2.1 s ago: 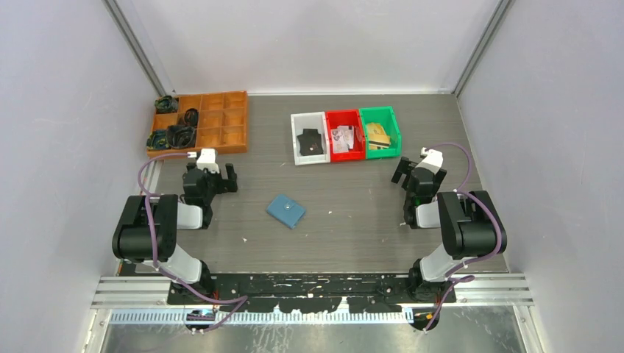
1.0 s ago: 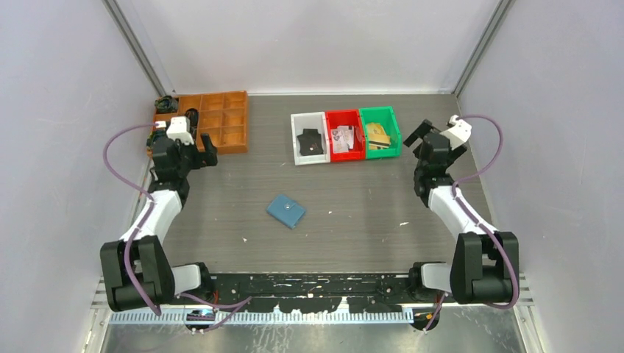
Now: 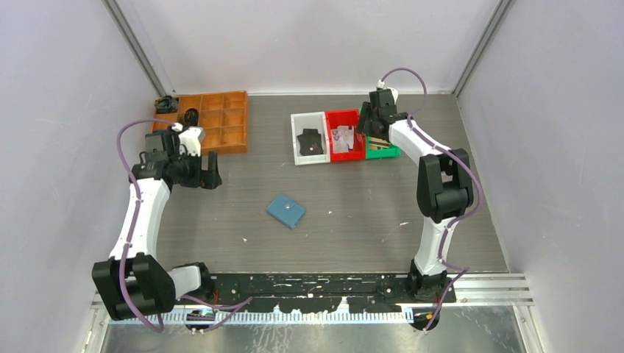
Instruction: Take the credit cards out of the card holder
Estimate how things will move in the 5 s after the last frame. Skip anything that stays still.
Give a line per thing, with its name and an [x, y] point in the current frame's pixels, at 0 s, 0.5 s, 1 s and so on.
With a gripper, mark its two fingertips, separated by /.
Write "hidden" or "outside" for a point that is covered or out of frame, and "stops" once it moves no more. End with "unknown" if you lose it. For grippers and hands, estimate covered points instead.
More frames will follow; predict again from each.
blue card holder: [286, 211] [286, 211] [286, 211] [286, 211] [286, 211] hidden [286, 213] [286, 213] hidden [265, 181] [248, 172]
white bin: [310, 138] [303, 137] [293, 153] stops
red bin: [345, 136] [338, 136] [330, 155] stops
green bin: [380, 133] [374, 136] [366, 156] stops
robot's left gripper: [195, 178]/[220, 181] [197, 182]/[223, 187] [197, 183]/[224, 188] [198, 185]/[225, 191] [198, 183]/[224, 189] [197, 183]/[224, 189] [196, 180]/[223, 186] [198, 180]/[224, 185] [202, 182]/[227, 183] [216, 186]/[237, 177] [227, 173]/[240, 159]
robot's right gripper: [360, 131]/[377, 134] [355, 134]/[361, 134] [347, 153]/[353, 153] [344, 154]/[358, 154] [285, 184]/[313, 173] [279, 223]/[302, 207] [280, 220]/[301, 203] [277, 224]/[297, 208] [281, 222]/[299, 209] [267, 197]/[286, 187] [247, 184]/[268, 174]

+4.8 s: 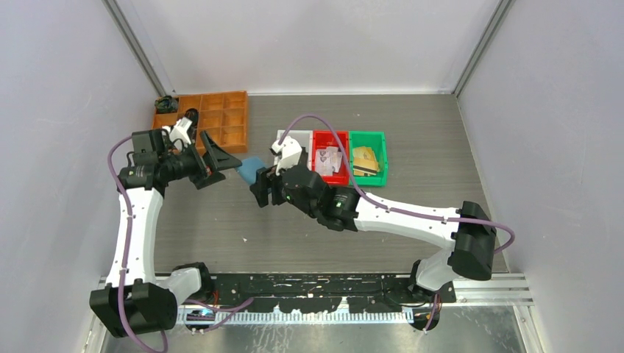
blue card holder: [253, 172] [236, 174] [234, 175] [237, 186] [238, 194] [238, 196] [249, 181] [247, 170] [241, 173] [238, 178] [242, 181]
robot's left gripper: [225, 176]/[240, 162] [231, 169]/[238, 159] [234, 166]/[235, 164] [236, 172]/[238, 171] [238, 182]/[239, 184] [238, 182]/[239, 183] [234, 176]/[241, 186] [238, 181]/[242, 185] [239, 181]/[240, 183] [241, 188]/[242, 189] [241, 193]/[243, 197]
robot's right gripper: [252, 186]/[273, 177] [237, 188]/[257, 177] [229, 187]/[252, 174] [239, 194]/[260, 179] [244, 199]/[253, 190] [242, 199]/[243, 198] [254, 184]/[255, 183] [254, 171]/[254, 170] [243, 171]/[244, 170] [241, 163]/[245, 160] [244, 163]/[245, 162]

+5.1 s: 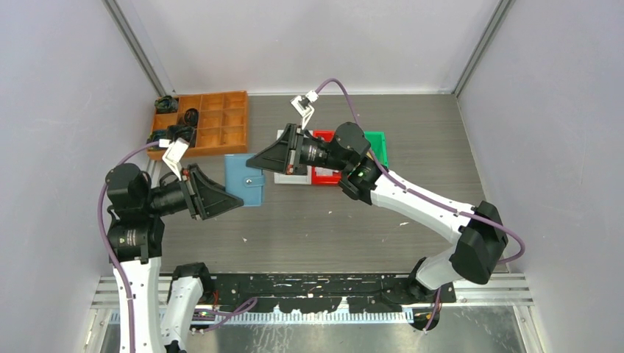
blue card holder: [244, 179] [238, 176] [228, 168] [228, 172] [231, 174] [231, 175] [227, 171] [223, 166] [225, 167] stops
robot's left gripper: [241, 194]/[243, 197] [238, 185]/[239, 186] [226, 182]/[229, 182] [227, 186]/[230, 187] [230, 188]/[232, 189] [227, 187]/[230, 188] [221, 184]/[225, 185] [220, 180]/[223, 181] [222, 181]/[225, 182] [223, 183]/[226, 185] [224, 185]/[227, 187]
robot's right gripper: [247, 163]/[247, 162] [243, 161]/[250, 159] [245, 167]/[266, 162] [234, 177]/[251, 172] [235, 172]/[244, 170] [238, 172]/[239, 172] [244, 179]/[244, 179] [237, 179]/[255, 176] [226, 177]/[239, 175] stops

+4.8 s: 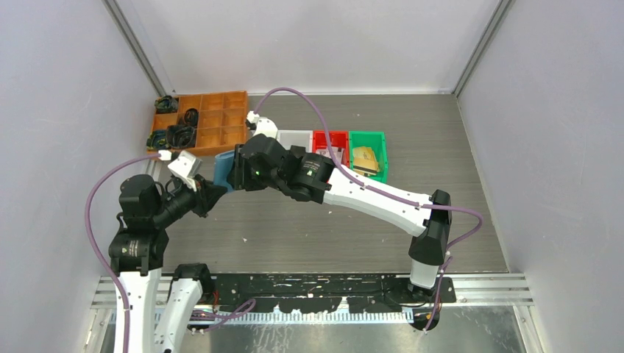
blue card holder: [227, 171] [228, 173] [231, 175] [234, 176] [238, 177] [245, 182] [247, 187] [265, 205] [272, 215] [265, 221] [253, 243]
robot's left gripper: [223, 184]/[226, 186] [223, 187]/[226, 189] [225, 189]/[228, 191] [229, 189]/[232, 191] [233, 189]/[235, 191] [242, 195]/[243, 197] [242, 196]/[245, 202] [242, 195]/[249, 203] [236, 198]/[245, 210] [236, 191]/[248, 214] [241, 205]/[249, 233]
robot's right gripper: [230, 177]/[241, 176] [236, 179]/[236, 179] [240, 181]/[240, 181] [266, 168]/[266, 168] [260, 176]/[287, 169] [261, 194]/[271, 184] [268, 194]/[268, 193] [264, 205]/[265, 205] [272, 204]/[273, 203] [262, 222]/[263, 222] [240, 235]/[241, 235]

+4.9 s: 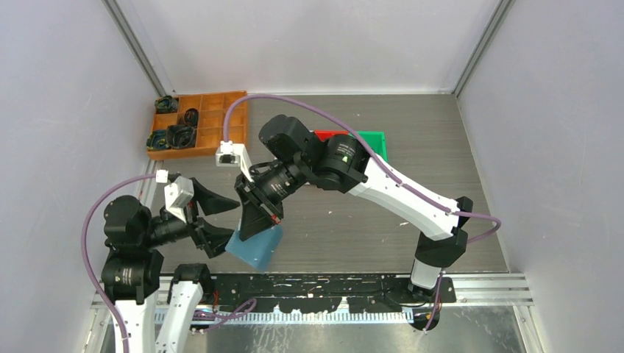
blue card holder: [254, 245] [245, 229] [244, 237] [250, 251] [240, 222] [253, 219] [260, 217] [255, 220] [245, 217] stops
robot's left gripper: [241, 203]/[249, 230] [239, 206]/[247, 241] [232, 193]/[247, 227] [238, 211]/[246, 250] [232, 200]/[245, 241] [235, 204]/[245, 242] [235, 198]/[244, 231] [237, 190]/[246, 223] [237, 187]/[248, 225] [236, 196]/[245, 223] [238, 205]/[239, 207]
robot's right gripper: [241, 236]/[241, 235] [239, 238]/[239, 237] [233, 248]/[232, 248] [237, 241]/[237, 240] [230, 239]/[230, 239] [238, 227]/[238, 227] [260, 225]/[260, 225] [249, 217]/[250, 217] [234, 211]/[234, 210] [235, 213]/[235, 213] [234, 208]/[237, 205]

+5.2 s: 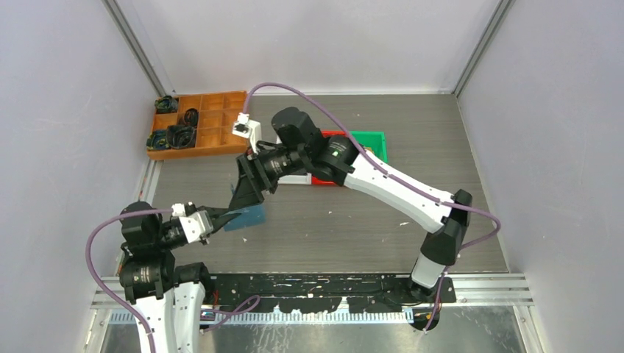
blue card holder: [244, 214] [246, 212] [246, 211] [245, 211] [246, 208] [258, 201] [253, 215] [242, 200] [231, 202] [235, 215] [242, 211]
robot's left gripper: [239, 208]/[240, 210] [241, 211]/[241, 212] [239, 211]/[240, 213] [238, 208]/[239, 210] [236, 203]/[239, 211] [236, 188]/[244, 225] [238, 199]/[244, 241] [239, 204]/[244, 247] [237, 202]/[244, 237] [236, 208]/[238, 212] [234, 185]/[234, 186]
robot's right gripper: [231, 206]/[240, 195] [270, 205]/[277, 186] [254, 204]/[253, 193] [250, 216]/[247, 202] [249, 213]/[249, 212] [268, 204]/[268, 204] [255, 204]/[255, 204] [252, 197]/[252, 197] [242, 197]/[242, 196] [253, 224]/[244, 194] [267, 194]/[278, 168]

